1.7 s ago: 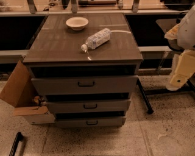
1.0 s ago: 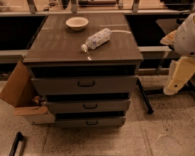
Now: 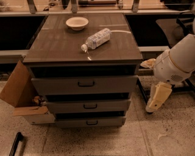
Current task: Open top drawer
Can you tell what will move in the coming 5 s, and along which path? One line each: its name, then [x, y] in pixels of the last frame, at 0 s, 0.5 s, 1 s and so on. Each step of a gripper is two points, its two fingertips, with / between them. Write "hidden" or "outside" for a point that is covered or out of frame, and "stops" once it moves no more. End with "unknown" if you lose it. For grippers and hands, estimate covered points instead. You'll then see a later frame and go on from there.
gray top drawer with black handle: [85, 78] [85, 78] [85, 78] [85, 78] [85, 78] [85, 78] [85, 78] [85, 78] [85, 80] [85, 84] [84, 87]
robot gripper with yellow fingers: [141, 65]/[149, 111] [132, 70]/[141, 110] [124, 75]/[133, 110] [121, 74]/[130, 108] [118, 73]/[126, 106] [115, 72]/[123, 105] [112, 71]/[119, 103] [110, 72]/[116, 101] [109, 78]/[114, 99] [110, 84]/[113, 98] [110, 90]/[112, 96]

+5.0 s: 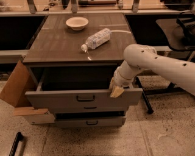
gray top drawer with black handle: [84, 87] [84, 87] [84, 87] [84, 86] [84, 87] [84, 87] [84, 88] [84, 90] [84, 96] stops
robot gripper with yellow fingers: [110, 90]/[112, 96] [110, 89]/[111, 96] [109, 86]/[112, 98] [108, 80]/[114, 102] [108, 74]/[116, 106] [109, 79]/[118, 111] [109, 85]/[117, 112] [110, 93]/[114, 109] [112, 102]/[115, 112] stops

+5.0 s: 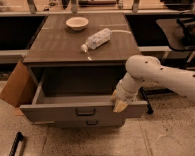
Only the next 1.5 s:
robot gripper with yellow fingers: [111, 101]/[115, 111] [111, 90]/[120, 118] [116, 81]/[128, 116] [121, 75]/[135, 111]

